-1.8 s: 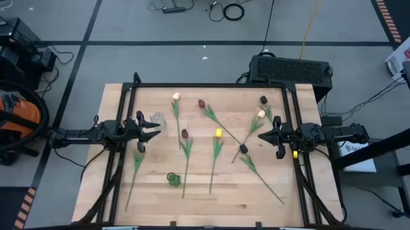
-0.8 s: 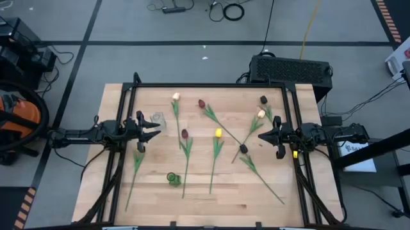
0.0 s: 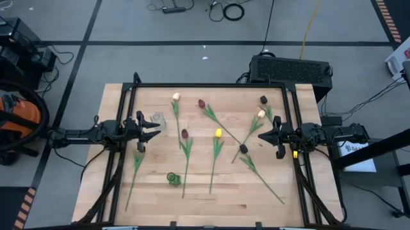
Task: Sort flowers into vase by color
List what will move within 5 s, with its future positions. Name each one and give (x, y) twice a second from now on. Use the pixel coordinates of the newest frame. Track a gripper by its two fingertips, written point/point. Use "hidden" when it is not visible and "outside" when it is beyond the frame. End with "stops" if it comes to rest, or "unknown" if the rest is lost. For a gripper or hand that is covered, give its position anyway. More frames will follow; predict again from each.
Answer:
robot's left gripper: (160, 126)/(161, 132) (160, 126)/(161, 132) (159, 124)/(159, 130) (159, 126)/(159, 131) (157, 125)/(155, 130) (159, 126)/(158, 130) (175, 125)/(175, 129) (197, 123)/(199, 127) (221, 128)/(223, 132) (219, 121)/(225, 127) (215, 122)/(221, 128)

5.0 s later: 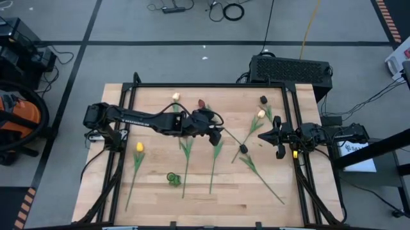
purple tulip: (186, 155) (186, 155) (186, 155) (186, 155) (186, 155) (185, 155) (192, 151) (198, 133) (181, 139) (160, 151) (160, 158)
robot's left gripper: (215, 122)/(221, 128) (186, 133)/(195, 135) (183, 141)/(191, 144) (181, 141)/(190, 143) (183, 142)/(192, 144) (188, 142)/(188, 142) (198, 135)/(199, 135) (208, 120)/(208, 120) (185, 117)/(185, 117) (164, 153)/(164, 154) (167, 161)/(167, 162)

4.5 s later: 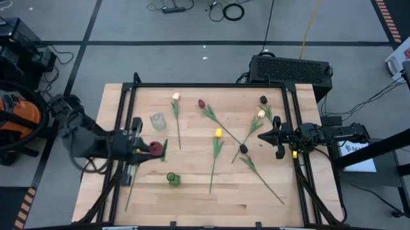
purple tulip: (160, 151) (160, 158) (157, 160) (152, 157) (147, 155) (152, 160) (158, 160) (162, 161) stops
robot's left gripper: (164, 153)/(164, 154) (167, 161)/(167, 162) (158, 159)/(158, 160) (148, 151)/(147, 152) (150, 156)/(150, 157) (157, 161)/(156, 162) (162, 161)/(162, 161) (165, 160)/(165, 162) (165, 160)/(165, 161) (165, 157)/(165, 165) (165, 156)/(165, 165)

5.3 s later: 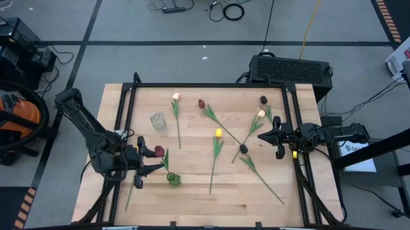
purple tulip: (164, 159) (169, 157) (182, 165) stops
robot's left gripper: (165, 156)/(165, 165) (165, 160)/(164, 168) (161, 141)/(162, 150) (160, 128)/(162, 138) (169, 111)/(171, 120) (167, 93)/(171, 100) stops
robot's right gripper: (257, 136)/(257, 136) (258, 136)/(258, 136) (258, 136)/(258, 136) (257, 136)/(257, 136) (257, 136)/(257, 136) (258, 136)/(258, 136) (258, 136)/(258, 136) (260, 118)/(260, 118) (262, 98)/(262, 98) (264, 117)/(265, 117) (259, 121)/(265, 121)

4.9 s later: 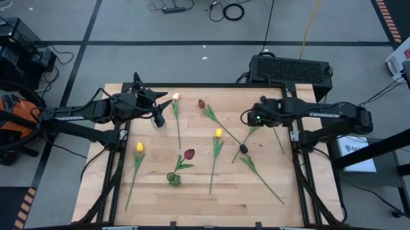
peach tulip: (252, 130) (251, 129) (247, 125) (247, 125) (246, 128) (242, 123) (223, 114) (204, 106) (193, 100) stops
robot's left gripper: (167, 93)/(172, 100) (167, 93)/(172, 100) (167, 92)/(172, 100) (167, 92)/(172, 100) (166, 91)/(171, 98) (167, 90)/(171, 98) (177, 92)/(180, 100) (191, 95)/(193, 104) (191, 96)/(192, 105) (192, 94)/(193, 101) (193, 94)/(194, 101)
robot's right gripper: (259, 121)/(265, 122) (251, 128)/(259, 130) (245, 128)/(251, 131) (243, 125)/(250, 128) (249, 128)/(252, 129) (239, 115)/(239, 115) (223, 89)/(223, 89) (197, 101)/(197, 101) (192, 105)/(192, 105) stops

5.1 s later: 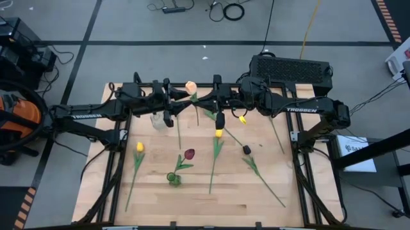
peach tulip: (194, 98) (201, 88) (198, 91) (197, 90) (195, 85) (185, 82) (164, 82) (142, 82) (144, 87) (150, 92) (151, 94)
robot's left gripper: (193, 94)/(194, 101) (193, 94)/(194, 101) (200, 99)/(201, 106) (201, 101)/(201, 102) (201, 101)/(201, 101) (187, 86)/(187, 86) (151, 79)/(151, 79) (152, 94)/(152, 94) (152, 98)/(152, 98) (154, 102)/(154, 102) (154, 104)/(155, 104)
robot's right gripper: (193, 102)/(193, 102) (200, 91)/(200, 91) (196, 95)/(196, 95) (196, 95)/(196, 95) (196, 94)/(196, 93) (208, 96)/(209, 89) (224, 101)/(227, 95) (225, 107)/(227, 103) stops

